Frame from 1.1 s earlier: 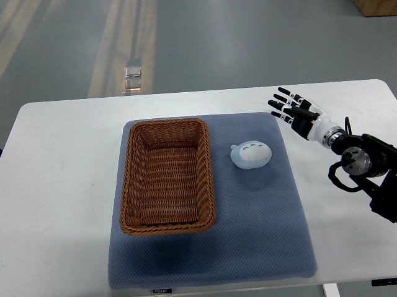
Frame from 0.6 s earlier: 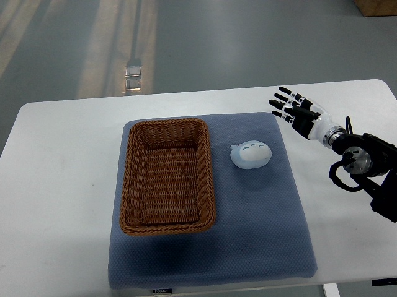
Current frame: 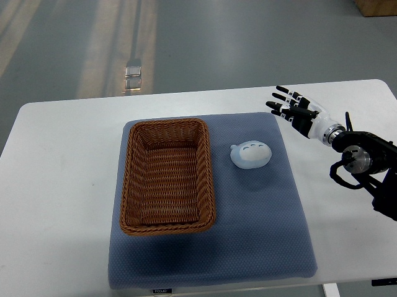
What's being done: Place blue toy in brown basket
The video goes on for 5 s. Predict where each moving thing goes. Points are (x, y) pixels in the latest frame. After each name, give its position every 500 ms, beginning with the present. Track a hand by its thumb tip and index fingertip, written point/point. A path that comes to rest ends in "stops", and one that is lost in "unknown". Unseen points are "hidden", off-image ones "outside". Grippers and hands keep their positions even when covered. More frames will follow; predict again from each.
light blue plush toy: (251, 155) (251, 155) (251, 155) (251, 155) (252, 155) (253, 156) (222, 155) (191, 155) (166, 156) (165, 158) (162, 159)
black and white robot hand: (282, 111)/(277, 87) (256, 105)/(262, 79) (256, 127)/(247, 96) (256, 148)/(231, 113) (257, 156)/(237, 128) (257, 163)/(242, 142) (228, 160)/(208, 137) (199, 157)/(174, 131) (182, 143)/(157, 112) (221, 111)/(212, 78) (270, 105)/(271, 81)

